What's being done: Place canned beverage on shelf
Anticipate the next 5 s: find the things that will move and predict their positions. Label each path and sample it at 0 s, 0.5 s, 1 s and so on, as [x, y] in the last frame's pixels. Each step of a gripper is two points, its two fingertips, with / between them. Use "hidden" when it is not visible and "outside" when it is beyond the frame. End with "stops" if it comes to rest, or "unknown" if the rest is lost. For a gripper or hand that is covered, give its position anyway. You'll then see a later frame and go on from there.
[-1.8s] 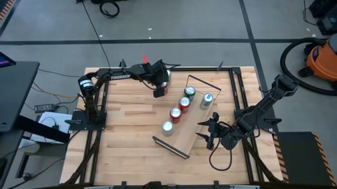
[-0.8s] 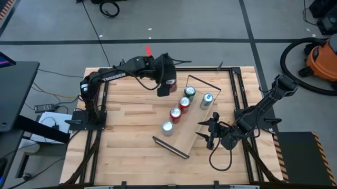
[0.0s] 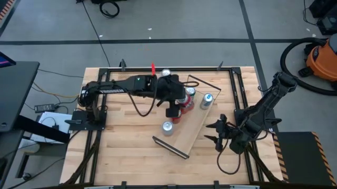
red soda can: [185, 102] [194, 116] [190, 125] [186, 133] [185, 134] [185, 133] [185, 133] [185, 133] [184, 133] stops
robot's left gripper: [185, 92]/[185, 105] [194, 106]/[194, 119] [190, 124]/[190, 136] [188, 125]/[187, 137] [191, 127]/[187, 140] [190, 120]/[186, 135] [178, 128]/[175, 140] [167, 120]/[165, 132] [157, 118]/[157, 129] [152, 116]/[152, 126] [152, 115]/[152, 126]
robot's right gripper: [204, 136]/[206, 126] [207, 133]/[210, 125] [207, 132]/[210, 124] [207, 133]/[210, 124] [206, 133]/[209, 124] [204, 135]/[206, 126] [194, 141]/[196, 131] [191, 140]/[194, 129] [186, 141]/[190, 130] [184, 139]/[188, 128] [191, 134]/[195, 123]

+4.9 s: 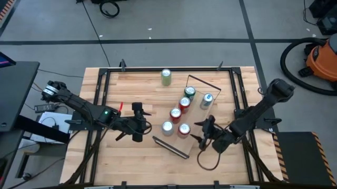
red soda can: [183, 131] [183, 131] [184, 130] [184, 130] [189, 126] [194, 123] [196, 121] [195, 119] [194, 117] [195, 114] [195, 114]
robot's right gripper: [190, 135]/[194, 124] [186, 132]/[191, 120] [178, 132]/[183, 120] [180, 132]/[185, 121] [185, 130]/[190, 119] [192, 126]/[196, 114] [194, 125]/[197, 113] [193, 122]/[195, 111] [193, 121]/[195, 109] [193, 118]/[195, 106] [194, 117]/[196, 104]

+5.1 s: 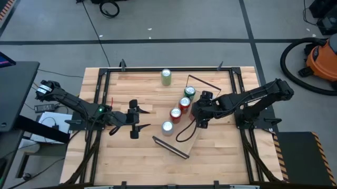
light green can: [166, 77] [166, 77] [166, 77] [166, 77] [166, 77] [166, 77] [166, 78] [166, 78] [165, 77] [166, 83] [176, 110]
robot's left gripper: [150, 113]/[151, 124] [150, 113]/[151, 124] [151, 110]/[152, 121] [152, 88]/[155, 97] [158, 74]/[161, 82] [163, 66]/[167, 76] [166, 67]/[169, 78] [166, 69]/[169, 80] [164, 67]/[166, 76] [168, 72]/[167, 83] [182, 107]/[176, 119]
robot's right gripper: [195, 115]/[197, 102] [196, 114]/[199, 101] [193, 113]/[196, 100] [196, 115]/[201, 102] [199, 123]/[205, 111] [197, 125]/[204, 115] [197, 125]/[204, 114] [196, 125]/[204, 114] [197, 127]/[204, 116] [200, 135]/[205, 123] [204, 139]/[209, 127]

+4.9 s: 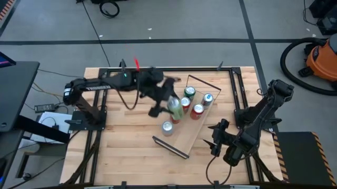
light green can: [175, 108] [179, 116] [183, 124] [187, 132] [188, 132] [189, 133] [188, 132] [187, 128] stops
robot's left gripper: [179, 99]/[173, 112] [194, 122]/[188, 134] [193, 125]/[188, 136] [192, 127]/[186, 139] [193, 124]/[187, 139] [189, 116]/[183, 131] [178, 119]/[173, 135] [173, 119]/[169, 136] [171, 119]/[167, 135] [168, 117]/[164, 134] [153, 107]/[152, 124]
robot's right gripper: [204, 140]/[208, 127] [204, 139]/[209, 127] [205, 140]/[209, 127] [205, 140]/[209, 128] [204, 140]/[209, 127] [201, 140]/[206, 128] [195, 140]/[199, 127] [190, 134]/[196, 123] [190, 136]/[196, 125] [201, 137]/[206, 124] [206, 128]/[209, 115]

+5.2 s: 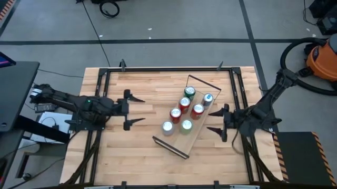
robot's left gripper: [146, 102]/[146, 119] [137, 95]/[139, 110] [133, 96]/[135, 111] stops
robot's right gripper: [207, 127]/[209, 114] [210, 121]/[210, 108] [218, 109]/[218, 97] [217, 108]/[217, 96] [212, 109]/[213, 99] stops

